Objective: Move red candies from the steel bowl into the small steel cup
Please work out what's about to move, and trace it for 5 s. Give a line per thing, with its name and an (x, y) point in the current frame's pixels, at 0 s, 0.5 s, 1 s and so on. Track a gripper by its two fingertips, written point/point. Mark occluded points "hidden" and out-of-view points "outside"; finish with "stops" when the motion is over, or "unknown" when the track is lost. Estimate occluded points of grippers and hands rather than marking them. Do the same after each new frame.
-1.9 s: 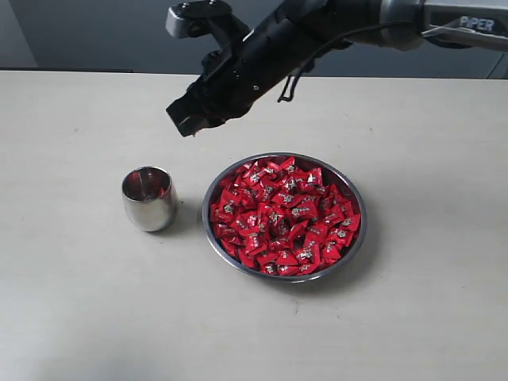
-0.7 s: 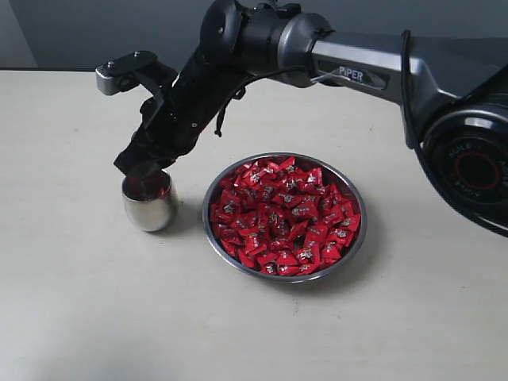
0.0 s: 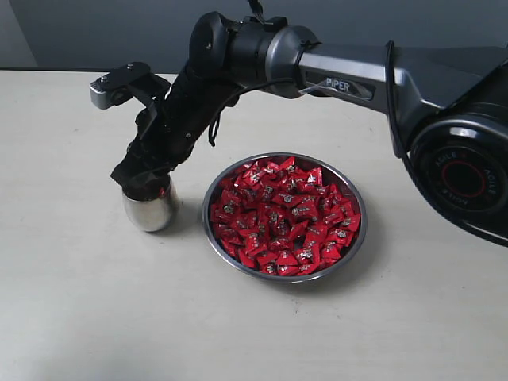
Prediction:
robot's right gripper: (126, 185)/(137, 177) (125, 184)/(141, 172) (156, 103)/(156, 103) (253, 68)/(253, 68) (322, 124)/(322, 124) (324, 157)/(324, 157) (302, 181)/(310, 179) (290, 210)/(316, 206) (294, 210)/(321, 208) (288, 212)/(314, 213) (290, 211)/(306, 212)

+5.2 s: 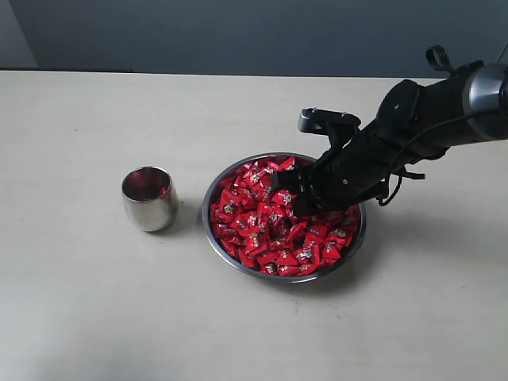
red wrapped candy: (285, 198) (285, 193) (287, 164) (273, 126) (190, 126) (140, 161) (146, 181) (149, 190) (151, 195) stops
robot's right gripper: (292, 212)/(303, 213) (295, 208)/(296, 208) (295, 178)/(295, 178) (274, 116)/(274, 116) (183, 118)/(183, 118) (142, 164)/(143, 164) (141, 165)/(141, 165) (132, 172)/(149, 156) (148, 116)/(148, 116) (266, 113)/(266, 113) (296, 149)/(296, 149)

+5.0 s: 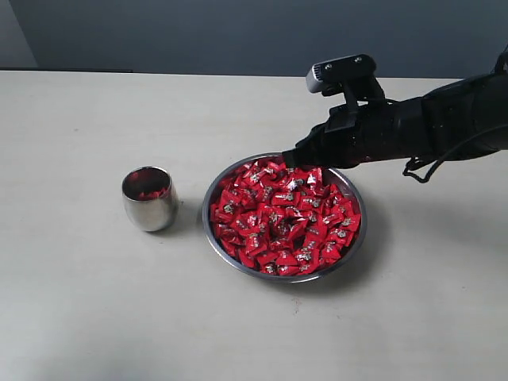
red wrapped candy: (273, 214) (273, 214) (273, 214) (273, 214) (273, 214) (273, 214) (273, 214) (270, 214) (268, 213) (269, 211) (275, 169)
robot's right gripper: (296, 149)/(296, 149) (274, 194)/(274, 194) (262, 203)/(286, 201) (261, 209)/(281, 208) (262, 213)/(282, 213) (262, 213)/(282, 212) (262, 209)/(282, 210) (262, 212)/(276, 212) (259, 217)/(272, 217) (266, 217)/(267, 217) (282, 162)/(283, 162)

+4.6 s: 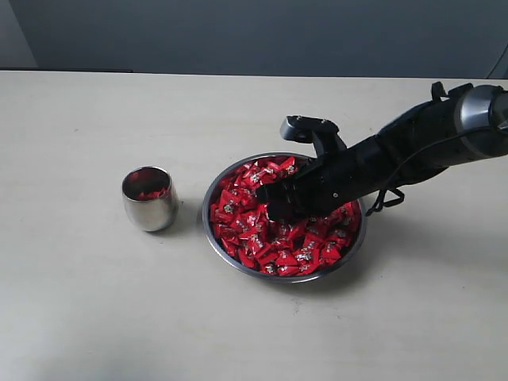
red wrapped candy: (269, 211) (276, 159) (247, 147) (194, 163) (141, 178) (144, 186) stops
robot's right gripper: (267, 215)/(268, 215) (289, 148)/(290, 148) (233, 127)/(234, 127) (146, 156)/(146, 155) (134, 173)/(135, 172) (140, 173)/(140, 172) (141, 178)/(147, 165) (174, 93)/(174, 93) (272, 74)/(272, 74) (297, 173)/(297, 173) (295, 221)/(297, 220)

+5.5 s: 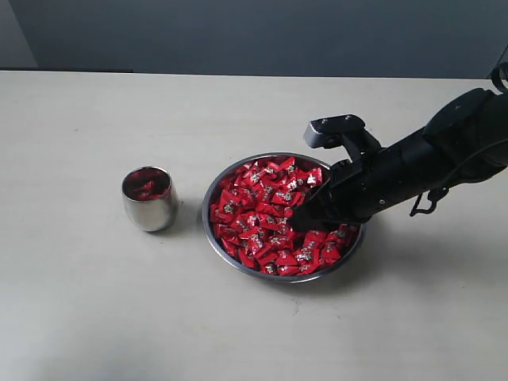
red wrapped candy: (298, 230) (297, 232) (297, 233) hidden hidden hidden hidden (205, 101) (153, 125) (137, 167) (141, 171)
robot's right gripper: (287, 226)/(307, 219) (282, 224)/(302, 218) (281, 229)/(300, 223) (281, 237)/(301, 231) (292, 234)/(293, 234) (287, 214)/(287, 214) (298, 152)/(298, 152) (252, 92)/(252, 92) (154, 122)/(154, 122) (136, 164)/(136, 164) (142, 170)/(142, 170)

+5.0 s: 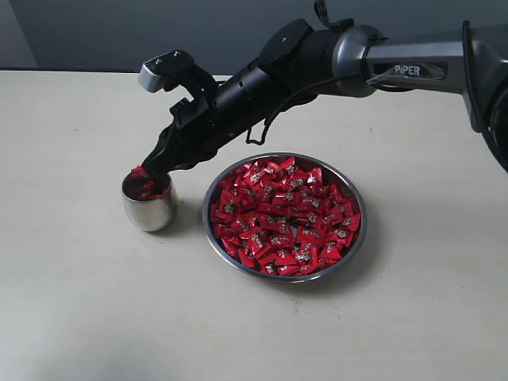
red wrapped candy: (141, 171) (142, 172) (151, 187) (148, 190) stops
robot's right gripper: (142, 170)/(142, 170) (143, 169)/(143, 169) (141, 171)/(148, 166) (137, 173)/(153, 161) (153, 166)/(154, 166) (297, 138)/(297, 138) (315, 151)/(315, 151) (298, 171)/(314, 172) (304, 181)/(321, 182) (298, 189)/(315, 188) (300, 192)/(314, 191)

